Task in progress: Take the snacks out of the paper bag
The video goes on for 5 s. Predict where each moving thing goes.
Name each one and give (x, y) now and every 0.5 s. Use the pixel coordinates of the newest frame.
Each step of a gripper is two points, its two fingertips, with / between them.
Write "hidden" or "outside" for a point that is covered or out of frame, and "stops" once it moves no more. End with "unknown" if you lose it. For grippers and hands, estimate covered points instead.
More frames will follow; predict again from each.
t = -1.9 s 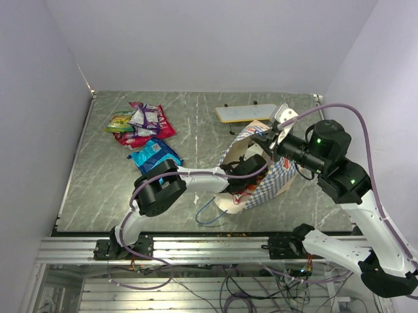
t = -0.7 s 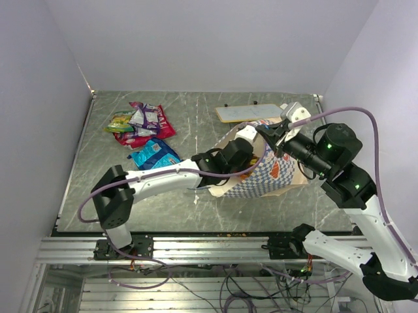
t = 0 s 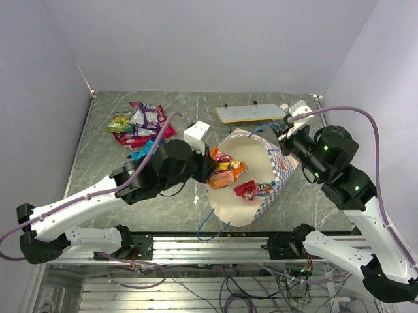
blue checkered paper bag: (252, 177) (253, 177) (253, 178) (254, 179) (253, 180) (254, 176) (258, 174) (258, 174) (260, 172) (263, 171) (264, 171)
orange snack packet: (225, 170) (177, 137) hidden (153, 157) stops
small red snack packet: (246, 190) (246, 191) (246, 192) (246, 192) (246, 193) (248, 190) (256, 183) hidden (262, 177) (263, 176) (265, 175)
robot's left gripper: (217, 163)/(217, 163) (164, 136)/(164, 136) (145, 145)/(145, 145) (146, 153)/(150, 152) (144, 152)/(165, 143) (161, 156)/(180, 147) (167, 155)/(186, 148) (181, 165)/(198, 164) (210, 196)/(222, 204) (240, 201)/(249, 207) (250, 180)/(266, 188)
robot's right gripper: (272, 124)/(272, 124) (278, 125)/(279, 125) (278, 125)/(278, 125) (281, 128)/(281, 128) (277, 128)/(277, 128) (280, 106)/(280, 106) (282, 94)/(282, 94) (244, 158)/(244, 158) (249, 147)/(250, 147) (256, 138)/(256, 138) (258, 141)/(258, 141)

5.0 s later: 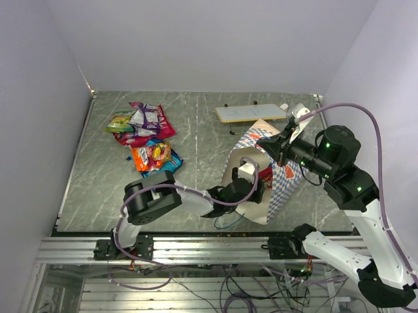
small red snack packet: (265, 175) (266, 173) (267, 169) (249, 179) (214, 175) (185, 158) hidden (153, 135) stops
robot's left gripper: (250, 181)/(265, 189) (255, 177)/(269, 184) (261, 180)/(261, 180) (251, 197)/(251, 197) (210, 193)/(210, 193) (159, 152)/(159, 152) (147, 140)/(148, 140) (142, 149)/(157, 143) (181, 173)/(194, 171) (236, 199)/(243, 208) (264, 198)/(270, 207)
robot's right gripper: (258, 141)/(258, 141) (258, 143)/(258, 143) (261, 144)/(261, 144) (262, 140)/(262, 140) (260, 139)/(260, 139) (262, 138)/(262, 138) (264, 138)/(264, 138) (261, 134)/(261, 134) (270, 142)/(270, 142) (265, 141)/(265, 141) (264, 133)/(264, 133)

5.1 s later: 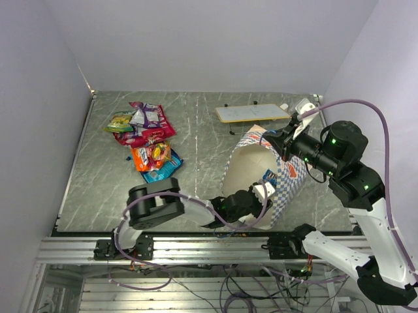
blue checkered paper bag: (265, 176) (266, 175) (269, 174) (267, 174) (265, 176) (264, 177) (264, 179) (259, 181) (238, 180) (229, 166) (233, 155)
small blue M&M's packet: (271, 178) hidden hidden (276, 181) (260, 205) (218, 168) (157, 128) (145, 134) (144, 142) stops
robot's left gripper: (267, 194)/(273, 204) (264, 173)/(279, 188) (272, 173)/(281, 181) (267, 170)/(267, 170) (259, 202)/(259, 202) (215, 170)/(215, 170) (144, 129)/(144, 129) (139, 143)/(142, 143) (129, 144)/(149, 138) (134, 145)/(154, 138) (135, 122)/(155, 115)
robot's right gripper: (264, 134)/(264, 134) (269, 141)/(269, 140) (266, 146)/(266, 146) (270, 148)/(270, 148) (271, 137)/(272, 137) (274, 135)/(274, 135) (271, 142)/(271, 142) (263, 143)/(263, 143) (267, 111)/(267, 111) (278, 128)/(278, 128) (274, 129)/(288, 129)

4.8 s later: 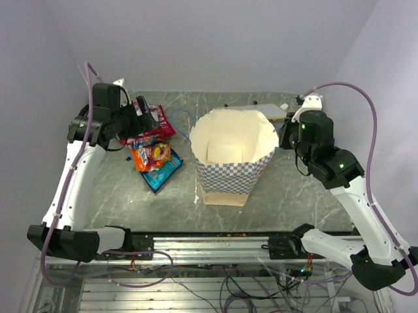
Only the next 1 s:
robot's left gripper: (137, 132)/(158, 125) (124, 90)/(146, 82) (62, 79)/(90, 74)
robot's right gripper: (280, 130)/(281, 130) (298, 112)/(327, 114) (355, 110)/(380, 121)

